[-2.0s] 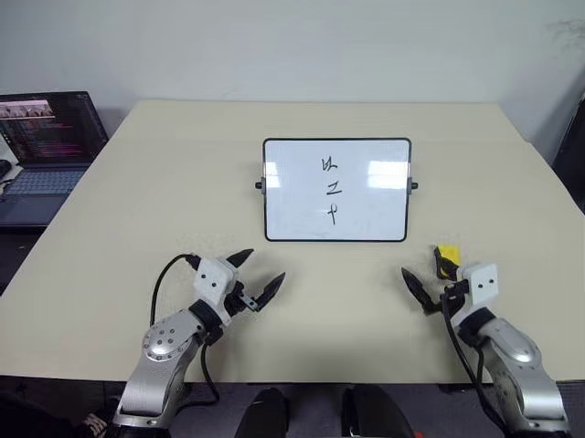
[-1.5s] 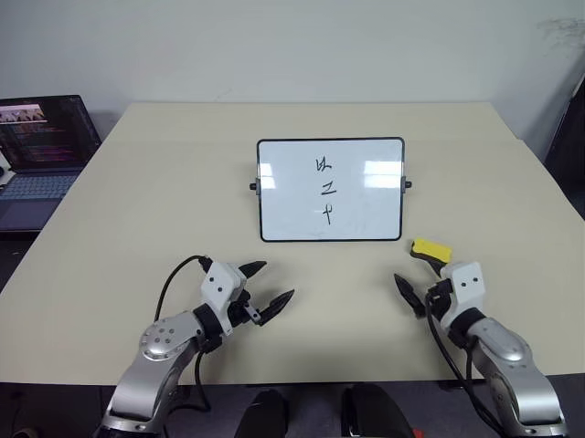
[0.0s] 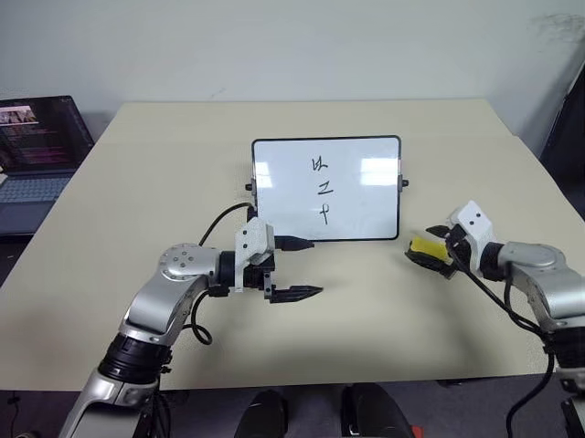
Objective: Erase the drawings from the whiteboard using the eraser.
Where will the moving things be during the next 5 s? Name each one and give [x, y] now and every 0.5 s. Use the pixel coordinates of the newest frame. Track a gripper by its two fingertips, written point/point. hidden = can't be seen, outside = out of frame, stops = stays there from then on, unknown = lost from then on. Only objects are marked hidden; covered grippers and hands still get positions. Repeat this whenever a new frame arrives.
yellow and black eraser: [429, 249] [429, 249] [429, 247] [406, 216] [376, 179] [343, 155] [318, 163] [311, 166] [294, 179] [314, 172] [324, 166]
left gripper: [314, 245]/[324, 289] [310, 249]/[320, 292] [309, 251]/[319, 294] [291, 225]/[309, 262] [268, 193]/[297, 223] [253, 179]/[284, 205] [247, 181]/[276, 206] [242, 181]/[272, 206] [242, 183]/[272, 208] [245, 186]/[273, 212] [247, 186]/[275, 212]
right gripper: [405, 253]/[426, 230] [414, 257]/[432, 234] [409, 247]/[426, 238] [389, 217]/[406, 207] [361, 181]/[379, 170] [331, 158]/[347, 146] [308, 167]/[323, 154] [302, 171]/[315, 157] [286, 184]/[298, 169] [304, 177]/[317, 162] [314, 171]/[327, 156]

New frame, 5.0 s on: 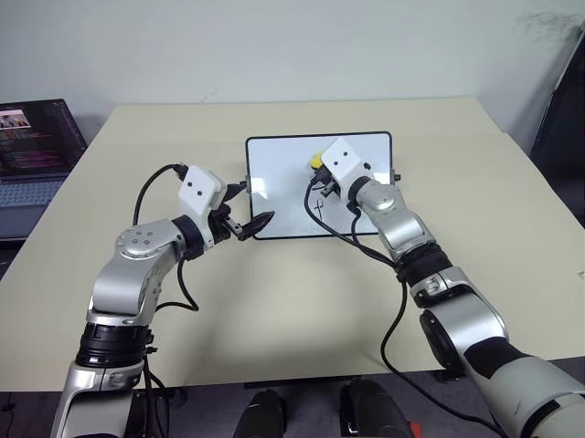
yellow and black eraser: [324, 166] [335, 166] [343, 181] [345, 213] [330, 206] [315, 199] [306, 195] [307, 193] [308, 192] [336, 190] [377, 245]
left gripper: [247, 186]/[275, 212] [247, 193]/[276, 218] [243, 199]/[270, 226] [232, 201]/[259, 226] [236, 202]/[262, 229] [240, 204]/[265, 231] [242, 204]/[267, 233] [244, 204]/[268, 233] [245, 204]/[269, 233] [235, 211]/[262, 235] [214, 222]/[244, 242]
right gripper: [314, 171]/[327, 156] [320, 166]/[338, 154] [323, 177]/[345, 167] [326, 213]/[345, 199] [315, 207]/[330, 193] [304, 202]/[315, 186] [297, 200]/[306, 183] [298, 198]/[307, 182] [299, 196]/[308, 180] [321, 190]/[337, 177] [357, 243]/[377, 232]

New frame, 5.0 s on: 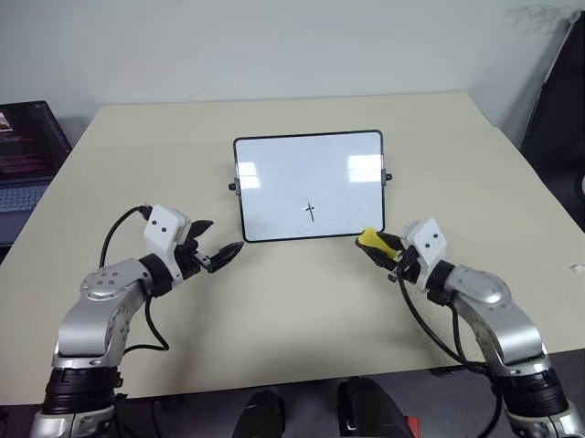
yellow and black eraser: [377, 245] [349, 215] [319, 173] [300, 209] [297, 205] [292, 194] [288, 200] [307, 206] [326, 200] [324, 208] [352, 214]
left gripper: [214, 222]/[244, 242] [219, 216]/[250, 237] [229, 212]/[259, 235] [221, 220]/[250, 242] [221, 225]/[249, 248] [221, 232]/[247, 256] [222, 236]/[247, 260] [236, 233]/[260, 259] [251, 228]/[273, 257] [258, 226]/[278, 256] [276, 225]/[294, 258]
right gripper: [357, 243]/[377, 232] [335, 217]/[349, 202] [308, 176]/[319, 160] [292, 214]/[298, 197] [289, 211]/[295, 193] [284, 199]/[291, 182] [279, 206]/[285, 188] [297, 213]/[301, 195] [315, 205]/[321, 188] [313, 212]/[322, 195] [341, 217]/[350, 200]

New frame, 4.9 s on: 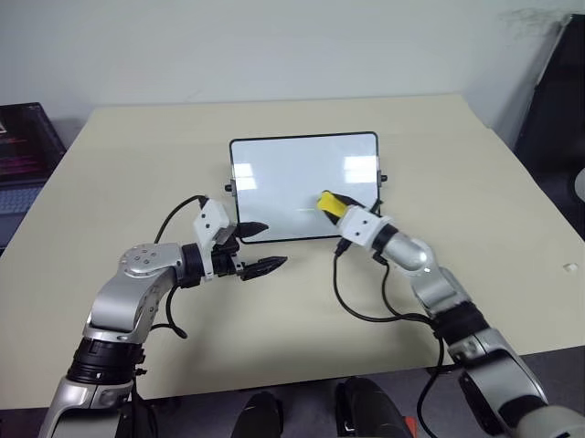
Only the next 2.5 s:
yellow and black eraser: [335, 207] [420, 240] [428, 241] [427, 241] [434, 245] [438, 248]
left gripper: [269, 226]/[288, 257] [305, 222]/[316, 261] [336, 222]/[344, 263] [340, 223]/[347, 264] [284, 223]/[308, 249] [222, 228]/[261, 239]
right gripper: [324, 211]/[332, 193] [409, 240]/[424, 228] [416, 235]/[435, 227] [413, 233]/[435, 228] [400, 244]/[430, 234] [400, 258]/[443, 249]

